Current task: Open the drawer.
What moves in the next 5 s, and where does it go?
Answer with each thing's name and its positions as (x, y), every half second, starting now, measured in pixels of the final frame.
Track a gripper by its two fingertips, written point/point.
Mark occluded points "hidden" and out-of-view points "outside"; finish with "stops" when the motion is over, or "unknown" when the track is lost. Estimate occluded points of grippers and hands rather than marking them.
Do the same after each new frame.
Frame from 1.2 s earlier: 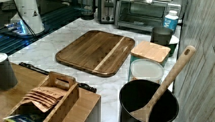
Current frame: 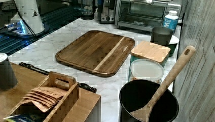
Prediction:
wooden drawer with black handle: (38, 98) (38, 98) (38, 98) (38, 98) (38, 98) (38, 98) (38, 98) (38, 98) (38, 98) (41, 95) (47, 89)
black robot gripper: outside (86, 26)/(97, 22) (65, 42)/(82, 35) (56, 54)/(75, 46) (55, 64)/(74, 55) (54, 74)/(72, 65) (54, 79)/(73, 69) (55, 81)/(74, 72) (55, 84)/(74, 75) (59, 81)/(78, 72) (66, 74)/(84, 66)

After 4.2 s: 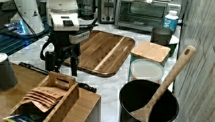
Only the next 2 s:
wooden drawer with black handle: (38, 98) (43, 92) (49, 86) (57, 78) (67, 68)
black robot gripper: (55, 86)/(75, 76) (62, 79)/(80, 70) (69, 72)/(86, 64) (77, 63)/(93, 56) (86, 54)/(100, 48)

